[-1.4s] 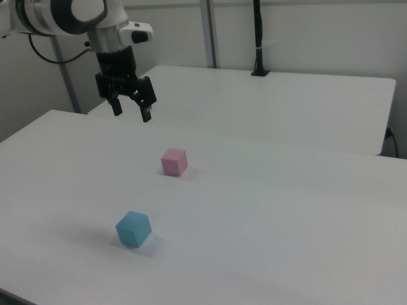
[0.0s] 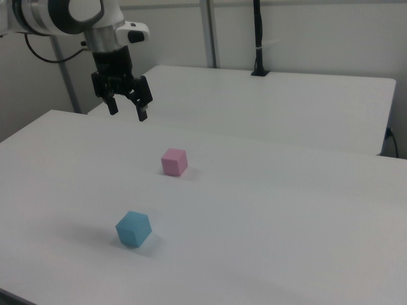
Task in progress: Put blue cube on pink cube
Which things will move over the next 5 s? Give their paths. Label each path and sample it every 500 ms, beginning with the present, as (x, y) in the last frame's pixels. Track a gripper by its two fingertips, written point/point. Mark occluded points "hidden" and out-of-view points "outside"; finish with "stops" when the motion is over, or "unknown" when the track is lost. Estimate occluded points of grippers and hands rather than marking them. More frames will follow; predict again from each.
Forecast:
blue cube: (134, 229) (134, 229) (134, 229) (134, 229) (134, 229) (134, 229) (134, 229) (135, 229) (135, 228) (135, 228) (133, 197)
black robot gripper: (114, 113)/(143, 119) (112, 136)/(141, 142) (109, 158)/(139, 165) (111, 179)/(140, 186) (116, 199)/(145, 206) (122, 219)/(150, 227) (122, 218)/(150, 225) (121, 217)/(150, 223) (121, 218)/(147, 226) (120, 220)/(143, 230) (118, 189)/(140, 200)

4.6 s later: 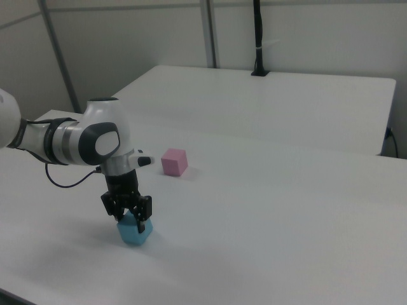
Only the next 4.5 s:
blue cube: (135, 227) (133, 187) (130, 146) (141, 133) (160, 134) (164, 139) (168, 143) (170, 146) stops
black robot gripper: (120, 220)/(142, 231) (117, 179)/(139, 190) (115, 138)/(137, 150) (126, 125)/(148, 137) (146, 129)/(166, 138) (149, 135)/(171, 142) (152, 140)/(176, 145) (154, 141)/(179, 145) (139, 134)/(165, 138) (105, 127)/(132, 132)

